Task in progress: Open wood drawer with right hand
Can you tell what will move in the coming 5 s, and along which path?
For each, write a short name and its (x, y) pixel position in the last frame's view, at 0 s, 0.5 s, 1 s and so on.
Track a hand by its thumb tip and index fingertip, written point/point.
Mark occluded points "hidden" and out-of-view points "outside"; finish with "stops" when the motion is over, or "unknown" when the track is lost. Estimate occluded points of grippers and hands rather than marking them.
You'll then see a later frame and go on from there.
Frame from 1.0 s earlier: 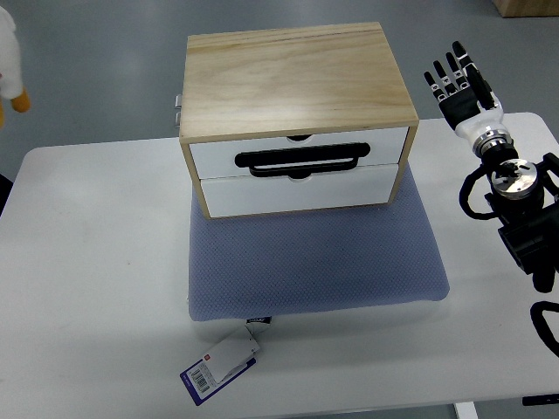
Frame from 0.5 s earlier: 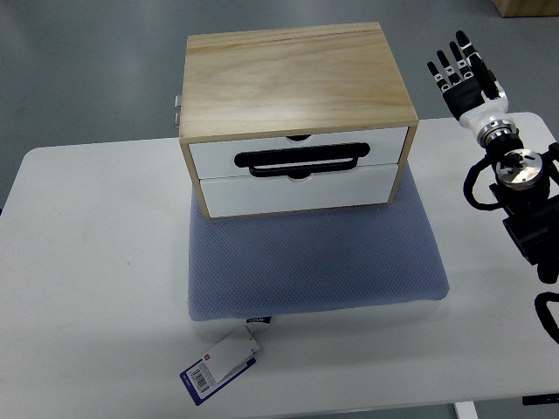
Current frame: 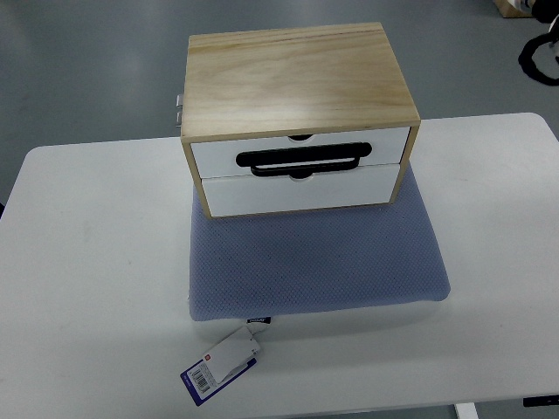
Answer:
white-fronted wooden drawer with black handle: (300, 153) (300, 153) (300, 153) (300, 153) (300, 153) (300, 155) (301, 158) (303, 166) (306, 174) (308, 181) (309, 184)
right robot hand: outside (271, 11)/(214, 0) (250, 176)/(184, 130) (284, 211)/(232, 171) (300, 209)/(255, 170) (312, 212)/(269, 172) (324, 215)/(284, 175) (330, 230)/(288, 189) (341, 245)/(291, 207) (349, 258)/(294, 222) (343, 232)/(285, 192)

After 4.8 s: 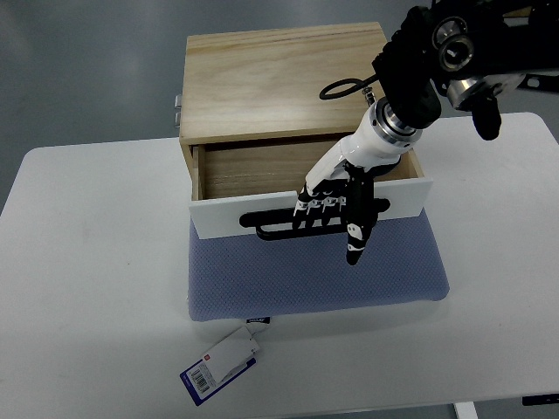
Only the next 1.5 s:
right robot hand: (351, 263)/(295, 227) (331, 185)/(270, 139) outside outside

